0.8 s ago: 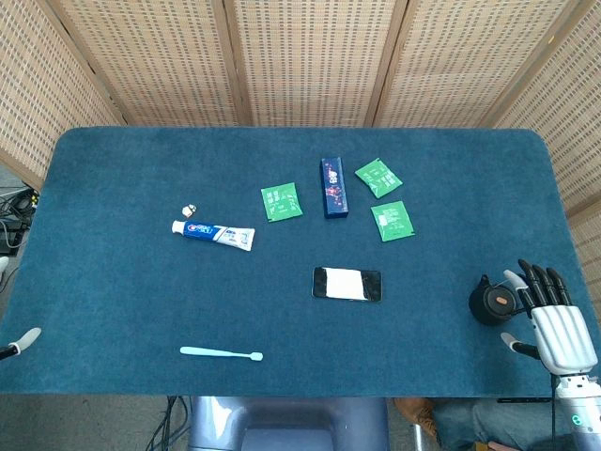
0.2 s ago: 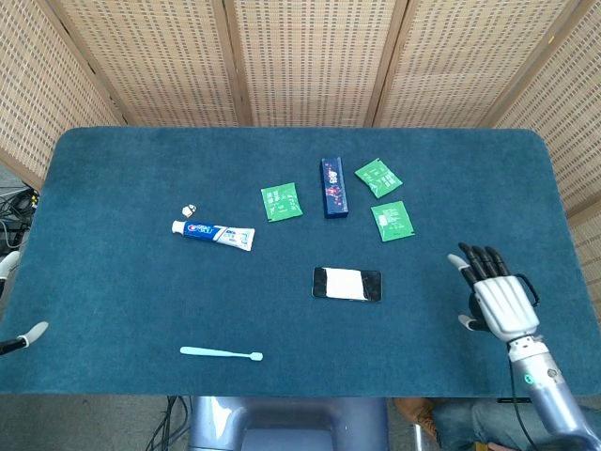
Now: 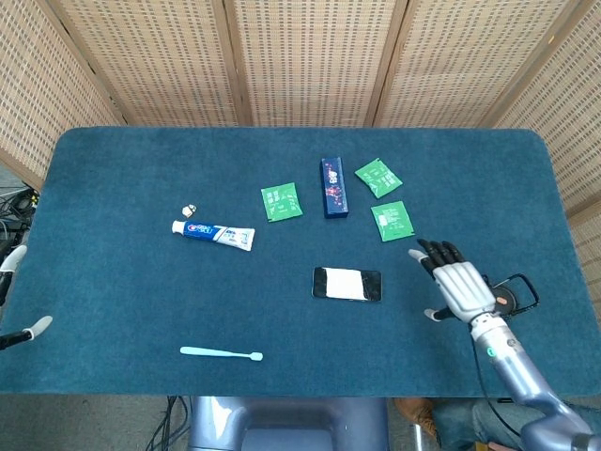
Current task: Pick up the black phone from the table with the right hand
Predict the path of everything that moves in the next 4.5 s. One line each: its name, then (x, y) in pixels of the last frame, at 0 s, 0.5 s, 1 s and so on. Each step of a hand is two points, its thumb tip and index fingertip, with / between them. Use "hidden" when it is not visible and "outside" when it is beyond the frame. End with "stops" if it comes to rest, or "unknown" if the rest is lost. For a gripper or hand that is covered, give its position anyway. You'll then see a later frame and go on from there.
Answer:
black phone with light blue back: (347, 285) (347, 285) (347, 285) (347, 285) (345, 285) (327, 285) (323, 279) (357, 272) (401, 267) (409, 272)
right robot hand: (425, 312)/(410, 252) (351, 302)/(334, 255) (341, 301)/(326, 257) (332, 301)/(321, 260) (331, 302)/(320, 266) (315, 302)/(304, 265) (314, 295)/(310, 255) (355, 284)/(363, 239) (414, 274)/(432, 225) (453, 268)/(475, 219)

